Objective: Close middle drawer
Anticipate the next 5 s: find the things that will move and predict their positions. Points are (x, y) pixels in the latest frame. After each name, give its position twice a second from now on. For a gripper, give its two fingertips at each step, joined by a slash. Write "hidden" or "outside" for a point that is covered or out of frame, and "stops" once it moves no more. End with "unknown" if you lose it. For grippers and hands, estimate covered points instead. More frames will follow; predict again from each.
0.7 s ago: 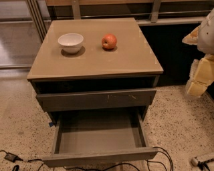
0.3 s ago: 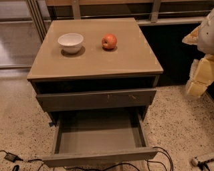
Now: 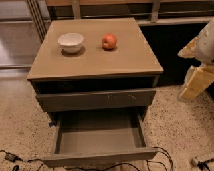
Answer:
robot gripper: (178, 55)/(180, 100) (166, 87)/(167, 101) (158, 104)/(159, 108) (152, 113)/(153, 117) (147, 122)/(148, 125) (140, 133)/(140, 136) (134, 142)/(135, 145) (131, 148)/(131, 152) (129, 150)/(129, 153) (126, 156)/(127, 158) (123, 159)/(124, 162)

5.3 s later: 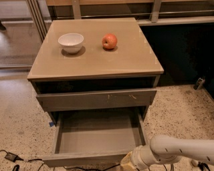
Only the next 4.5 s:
gray wooden drawer: (100, 138) (100, 138) (100, 138) (100, 134) (100, 129) (99, 126) (99, 122) (98, 119) stops
robot gripper: (121, 162)/(121, 165) (121, 162)/(122, 165) (121, 162)/(121, 166) (122, 152)/(121, 170) (119, 143)/(115, 161) (113, 136)/(112, 141) (113, 132)/(113, 134) (114, 129)/(114, 131) stops

